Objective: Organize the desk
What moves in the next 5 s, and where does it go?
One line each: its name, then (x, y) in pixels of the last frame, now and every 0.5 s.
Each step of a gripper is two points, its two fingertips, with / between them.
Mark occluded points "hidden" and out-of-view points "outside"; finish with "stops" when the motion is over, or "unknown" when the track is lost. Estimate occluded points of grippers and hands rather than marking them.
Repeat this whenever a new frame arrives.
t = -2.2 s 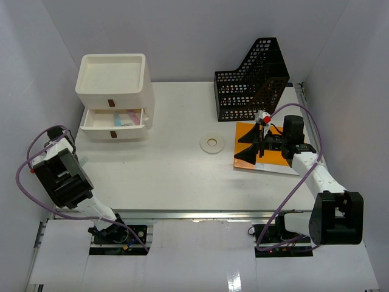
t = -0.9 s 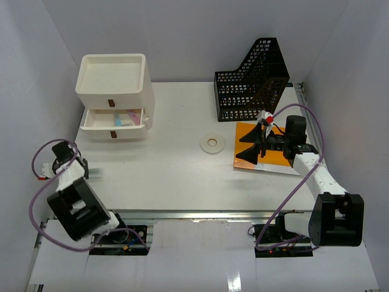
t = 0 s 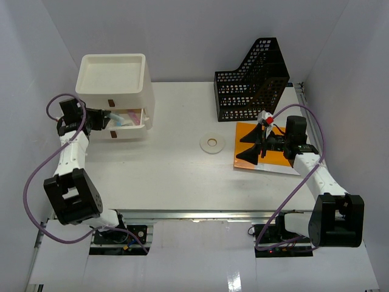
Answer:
green highlighter: (115, 117) (108, 118) (100, 119) (98, 118) (99, 113) (102, 107) (103, 105) (106, 103) hidden hidden hidden
white drawer cabinet: (116, 91) (116, 91) (116, 91) (116, 91) (117, 88) (120, 84) stops
white middle drawer: (114, 121) (114, 121) (114, 121) (114, 120) (115, 115) (118, 109) (121, 105) (124, 101) (124, 97) stops
white bottom drawer: (120, 116) (120, 116) (120, 116) (120, 116) (121, 114) (124, 111) stops
robot's left gripper: (109, 117)/(110, 112) (109, 116)/(112, 101) (106, 132)/(106, 132) (116, 149)/(116, 149) (115, 136)/(116, 131) (119, 127)/(119, 127) (124, 125)/(126, 116) (129, 121)/(129, 120) (120, 113)/(123, 103) (118, 112)/(120, 104) (117, 116)/(120, 107)

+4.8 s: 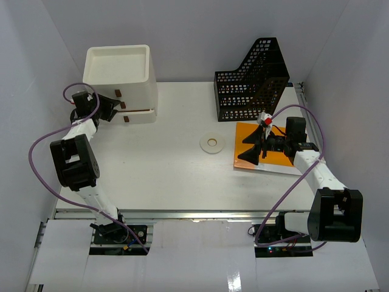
white bottom drawer: (126, 109) (126, 109) (126, 110) (126, 115) (126, 120) stops
robot's left gripper: (117, 110)/(120, 102) (118, 121)/(121, 112) (118, 120)/(121, 110) (118, 118)/(119, 113) (118, 127)/(119, 123) (116, 133)/(124, 119) (169, 124)/(182, 122) (195, 126)/(211, 128) (195, 133)/(210, 137) (196, 135)/(209, 140) (203, 139)/(208, 141)
robot's right gripper: (237, 155)/(242, 141) (237, 156)/(242, 142) (239, 155)/(244, 142) (240, 155)/(245, 142) (240, 155)/(245, 142) (240, 156)/(245, 142) (240, 155)/(246, 142) (242, 153)/(250, 141) stops

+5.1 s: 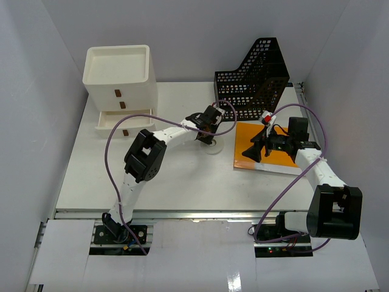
white tape roll: (212, 144) (190, 135) (139, 112) (119, 114) (115, 103) (121, 118) stops
robot's left gripper: (203, 139)/(207, 141) (186, 138)/(190, 139) (131, 116)/(136, 114) (111, 117)/(114, 113) (111, 110)/(114, 104) (112, 116)/(119, 104) (110, 109)/(110, 109) (122, 111)/(123, 111) (122, 110)/(123, 109) (118, 107)/(120, 106) (117, 107)/(118, 107)

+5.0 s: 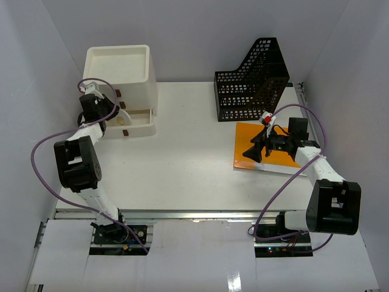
robot's left gripper: (117, 108)/(118, 107) (121, 117)/(122, 116) (121, 119)/(123, 118) (118, 111)/(120, 110) (120, 116)/(122, 115) (121, 117)/(123, 116) (120, 118)/(123, 116) (116, 116)/(121, 114) (117, 117)/(121, 115) (117, 117)/(121, 115) (114, 116)/(117, 114)

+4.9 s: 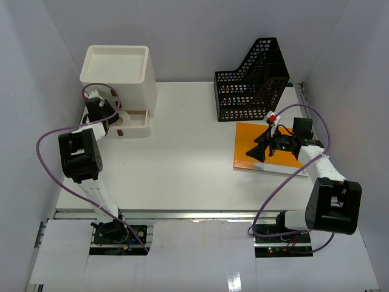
white bottom drawer: (122, 122) (122, 122) (122, 122) (122, 122) (122, 121) (122, 116) (123, 111) (123, 108) stops
white tape roll: (119, 120) (119, 120) (119, 120) (119, 120) (119, 119) (119, 115) (120, 111) hidden hidden hidden hidden
robot's left gripper: (114, 116)/(118, 114) (114, 116)/(119, 113) (108, 107)/(112, 104) (111, 140)/(111, 140) (119, 145)/(120, 142) (116, 137)/(118, 126) (116, 130)/(117, 120) (115, 125)/(116, 115) (115, 124)/(117, 113) (114, 140)/(117, 128) (119, 143)/(125, 133)
robot's right gripper: (246, 152)/(254, 141) (246, 152)/(254, 141) (246, 152)/(253, 141) (246, 152)/(253, 140) (246, 152)/(253, 140) (246, 152)/(254, 141) (246, 152)/(254, 141) (246, 153)/(254, 141) (246, 153)/(254, 141) (248, 154)/(256, 142) (260, 172)/(264, 153)

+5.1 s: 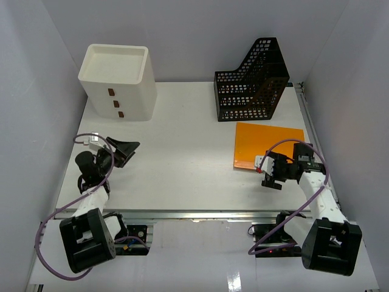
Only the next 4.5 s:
orange folder: (270, 148) (270, 148) (268, 151) (262, 158) (257, 162) (252, 157) (230, 117) (217, 81) (238, 66) (246, 72)
robot's left gripper: (134, 151)/(139, 143) (168, 162)/(175, 159) (191, 166)/(202, 162) (217, 163)/(228, 157) (228, 165)/(231, 162) (227, 156)/(229, 156) (214, 112)/(216, 114) (204, 75)/(206, 78) (224, 66)/(226, 69) (229, 70)/(231, 73)
robot's right gripper: (264, 181)/(267, 162) (267, 175)/(270, 158) (267, 174)/(267, 172) (261, 178)/(262, 177) (257, 178)/(258, 177) (254, 184)/(256, 169) (254, 164)/(261, 143) (255, 153)/(266, 137) (257, 153)/(268, 140) (256, 154)/(266, 141)

